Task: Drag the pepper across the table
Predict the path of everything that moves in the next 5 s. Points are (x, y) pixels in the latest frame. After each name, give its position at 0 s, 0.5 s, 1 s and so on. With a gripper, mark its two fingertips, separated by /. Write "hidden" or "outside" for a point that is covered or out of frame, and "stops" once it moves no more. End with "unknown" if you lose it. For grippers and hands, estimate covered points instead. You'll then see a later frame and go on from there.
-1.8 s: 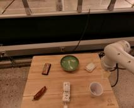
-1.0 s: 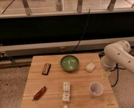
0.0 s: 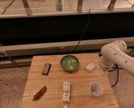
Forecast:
robot's right gripper: (102, 77)/(97, 62) (96, 77)/(91, 62) (90, 77)/(83, 63) (84, 77)/(76, 63) (80, 76)/(71, 64) (75, 76)/(65, 65) (68, 77)/(57, 67) (64, 79)/(52, 69) (61, 81)/(48, 73) (59, 84)/(47, 76) (58, 86)/(45, 79)

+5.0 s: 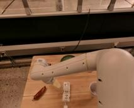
dark red pepper: (40, 94) (40, 94) (40, 94) (40, 94) (40, 94) (40, 94) (40, 94) (40, 94) (40, 94) (42, 93) (45, 93)
robot's right gripper: (58, 86)/(45, 79) (57, 87)/(43, 81) (55, 88)/(42, 83) (54, 89)/(41, 85) (53, 90)/(40, 86) (52, 90)/(39, 88) (52, 90)/(38, 88) (50, 91)/(37, 90) (48, 91)/(38, 91) (44, 91)/(41, 91) (44, 89)/(43, 89)

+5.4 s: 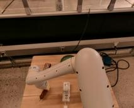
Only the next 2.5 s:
dark red pepper: (45, 92) (45, 91) (46, 89) (49, 87) (51, 84) (52, 82)
robot's right gripper: (45, 89)/(44, 88) (46, 87)/(45, 87) (47, 86)/(46, 86) (48, 85)/(47, 85) (52, 81)/(51, 81) (53, 78)/(53, 78)

